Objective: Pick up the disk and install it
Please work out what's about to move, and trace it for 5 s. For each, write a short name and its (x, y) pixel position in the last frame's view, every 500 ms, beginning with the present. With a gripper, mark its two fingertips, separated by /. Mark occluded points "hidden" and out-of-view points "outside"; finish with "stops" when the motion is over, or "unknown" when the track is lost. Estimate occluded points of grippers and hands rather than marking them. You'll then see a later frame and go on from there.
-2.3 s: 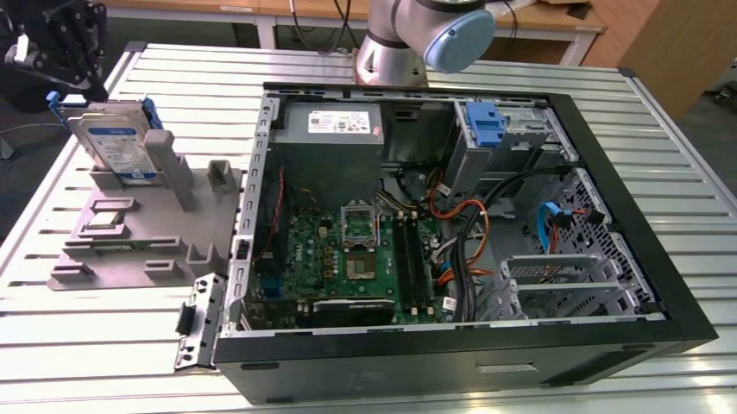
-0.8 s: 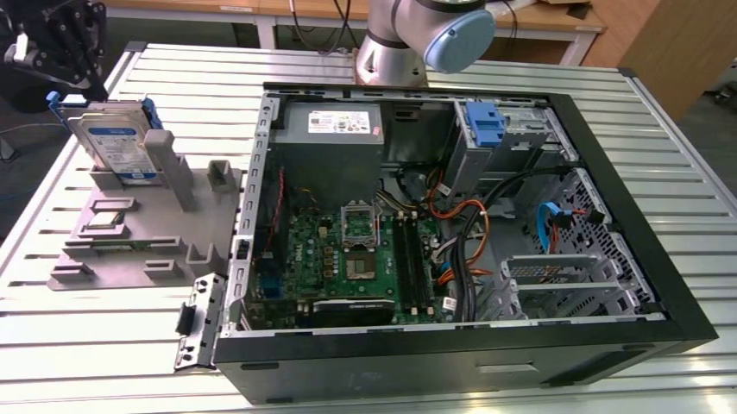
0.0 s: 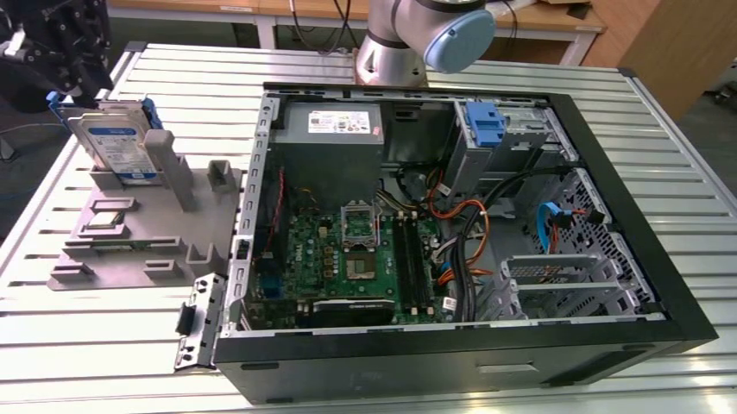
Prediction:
gripper: (104, 90)/(90, 107) (107, 84)/(85, 110) (108, 82)/(83, 110) (109, 84)/(85, 113) (111, 90)/(88, 118) (113, 95)/(92, 124) (116, 101)/(95, 129) (118, 105)/(98, 134) stops

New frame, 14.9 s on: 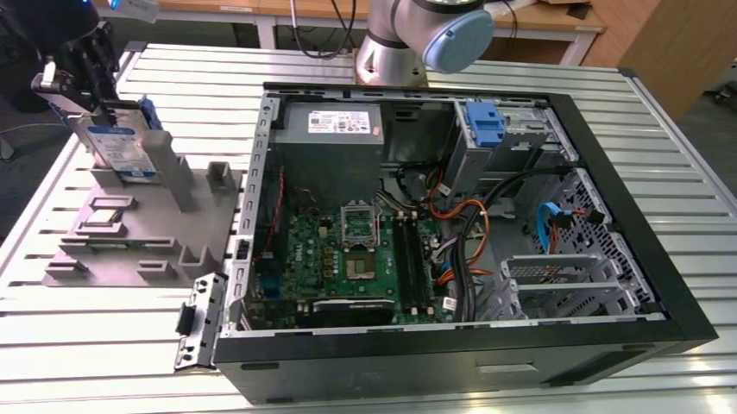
hard disk in blue caddy: (113, 139) (112, 136) (110, 134) (109, 131) (107, 128) (104, 123) (103, 121) stops
gripper: (115, 111)/(107, 124) (114, 111)/(107, 124) (113, 109)/(106, 123) (110, 104)/(102, 117) (107, 98)/(99, 111) (103, 91)/(95, 104) stops

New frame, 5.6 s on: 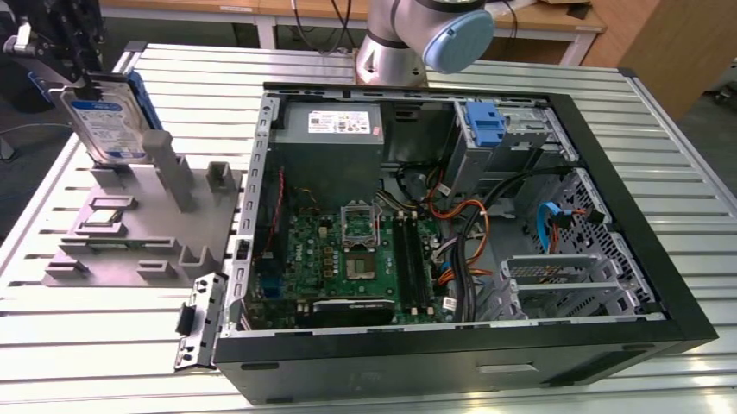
hard disk in blue caddy: (100, 116) (99, 113) (97, 111) (96, 108) (95, 105) (93, 102) (92, 98) (90, 95) (88, 91) (85, 85) (83, 79)
gripper: (100, 85)/(91, 99) (98, 82)/(89, 95) (96, 78)/(87, 91) (92, 72)/(83, 85) (91, 70)/(82, 84) (91, 70)/(82, 83) (89, 67)/(80, 80) (86, 61)/(76, 75) (82, 54)/(72, 68) (78, 46)/(67, 60) (75, 42)/(64, 55)

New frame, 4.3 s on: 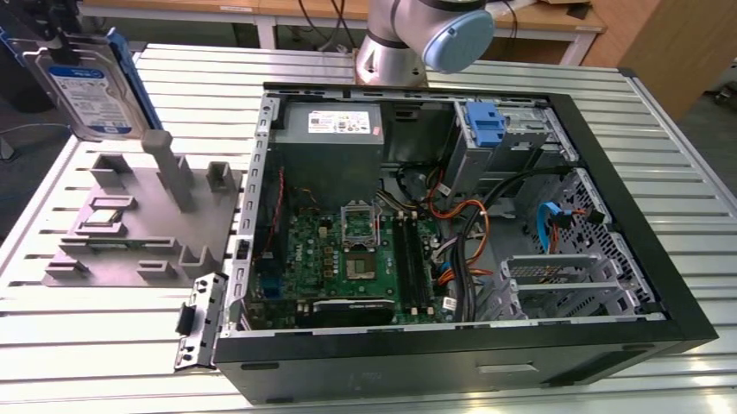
hard disk in blue caddy: (86, 87) (84, 82) (83, 79) (83, 79) (82, 78) (81, 75) (79, 70) (77, 67) stops
gripper: (79, 50)/(69, 63) (75, 42)/(65, 55) (75, 41)/(64, 55) (75, 41)/(64, 55) (74, 41)/(64, 54) (72, 36)/(61, 49) (68, 30)/(57, 43) (66, 26)/(55, 39) (66, 26)/(55, 39) (65, 24)/(54, 37) (63, 21)/(52, 34)

